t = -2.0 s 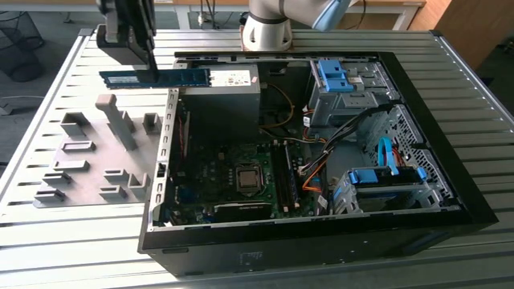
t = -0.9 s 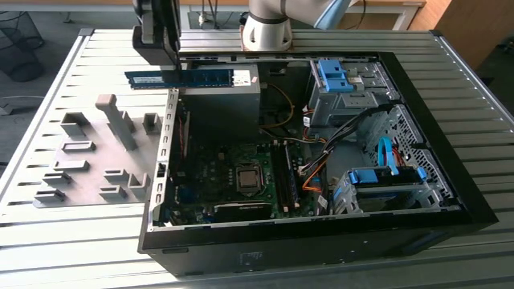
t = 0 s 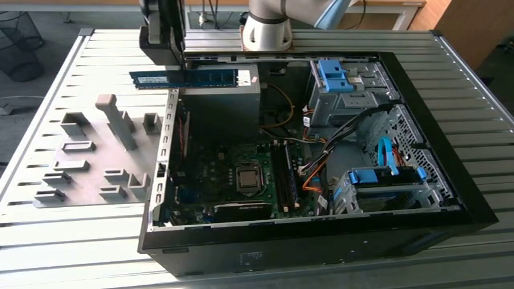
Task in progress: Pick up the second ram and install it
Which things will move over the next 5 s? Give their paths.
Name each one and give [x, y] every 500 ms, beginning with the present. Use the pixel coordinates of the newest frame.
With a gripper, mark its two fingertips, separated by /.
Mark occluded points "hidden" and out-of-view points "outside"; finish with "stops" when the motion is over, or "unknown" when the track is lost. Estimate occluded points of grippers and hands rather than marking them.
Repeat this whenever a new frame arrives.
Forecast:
blue RAM stick: [184, 79] [200, 79] [218, 80] [236, 81] [243, 82] [250, 82] [257, 83] stops
gripper: [180, 86]/[180, 88] [196, 87]/[196, 89] [214, 88]/[214, 89] [231, 88]/[231, 90] [247, 89]/[247, 91] stops

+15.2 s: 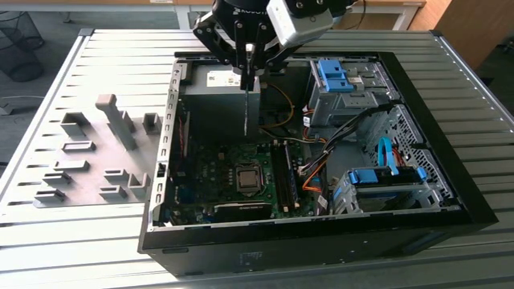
blue RAM stick: [247, 96] [251, 97] [253, 98] [254, 98] [254, 98] [256, 99] [263, 103] [271, 108] [275, 116] [280, 122] [281, 125]
gripper: [249, 93]/[246, 93] [253, 94]/[251, 94] [254, 95]/[251, 95] [254, 95]/[251, 95] [254, 95]/[251, 95] [255, 95]/[253, 95] [267, 97]/[264, 97] [271, 103]/[269, 103] [273, 112]/[271, 112] [279, 116]/[276, 116] [280, 119]/[278, 119]

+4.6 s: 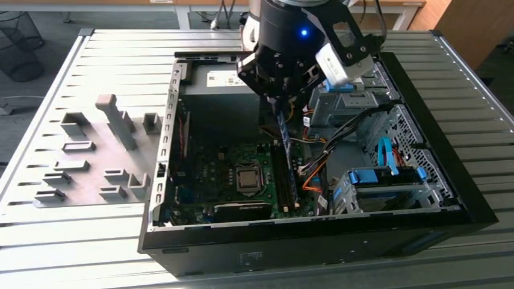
blue RAM stick: [281, 123] [282, 125] [282, 127] [282, 127] [282, 128] [282, 128] [282, 132] [282, 137] [281, 141] stops
gripper: [280, 116]/[277, 117] [280, 120]/[278, 120] [280, 120]/[278, 120] [280, 120]/[278, 120] [280, 120]/[278, 120] [280, 120]/[278, 120] [281, 125]/[278, 125] [280, 129]/[278, 129] [280, 133]/[278, 133] stops

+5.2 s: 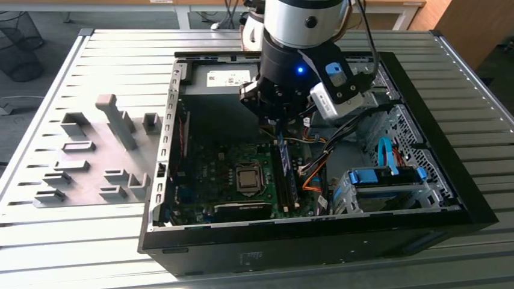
blue RAM stick: [281, 145] [282, 148] [282, 151] [282, 153] [282, 153] [282, 153] [283, 156] [282, 160] [282, 162] stops
gripper: [280, 136]/[277, 136] [279, 138]/[277, 138] [279, 141]/[277, 142] [279, 142]/[277, 142] [279, 142]/[277, 142] [279, 142]/[277, 142] [280, 145]/[277, 145] [279, 148]/[277, 148] stops

